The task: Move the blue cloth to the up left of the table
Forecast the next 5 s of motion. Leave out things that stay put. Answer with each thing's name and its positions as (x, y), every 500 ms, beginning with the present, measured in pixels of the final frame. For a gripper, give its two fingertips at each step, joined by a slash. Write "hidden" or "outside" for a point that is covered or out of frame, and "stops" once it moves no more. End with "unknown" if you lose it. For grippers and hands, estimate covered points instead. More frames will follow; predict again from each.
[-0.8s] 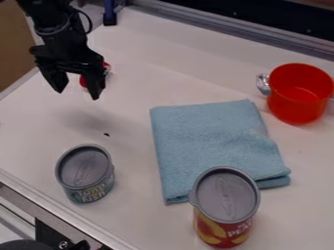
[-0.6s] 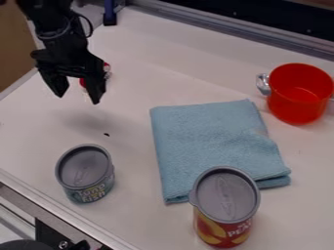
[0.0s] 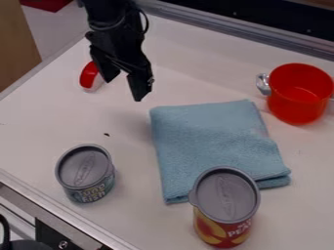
blue cloth: (214, 148) (214, 148) (214, 148) (214, 148) (215, 141) (208, 131) (187, 127) (168, 124) (169, 118) (170, 108) (171, 97)
black gripper: (108, 82)/(138, 101) (166, 99)/(188, 117) (181, 122)/(195, 133) (196, 145)/(202, 149) (199, 142)/(204, 144) (191, 132)/(195, 134) (169, 127)/(173, 129) (150, 125)/(155, 127) (154, 120)/(159, 121) (158, 110)/(164, 110) (162, 101)/(168, 100)

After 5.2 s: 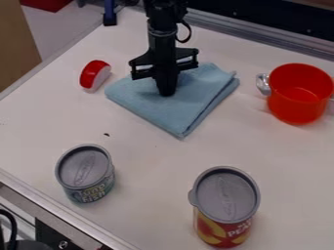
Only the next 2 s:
blue cloth: (173, 91) (176, 84) stops
black gripper: (164, 95)/(171, 94) (169, 88)/(175, 87) (171, 87)/(176, 86) (163, 79)/(184, 76) (156, 72)/(191, 66)

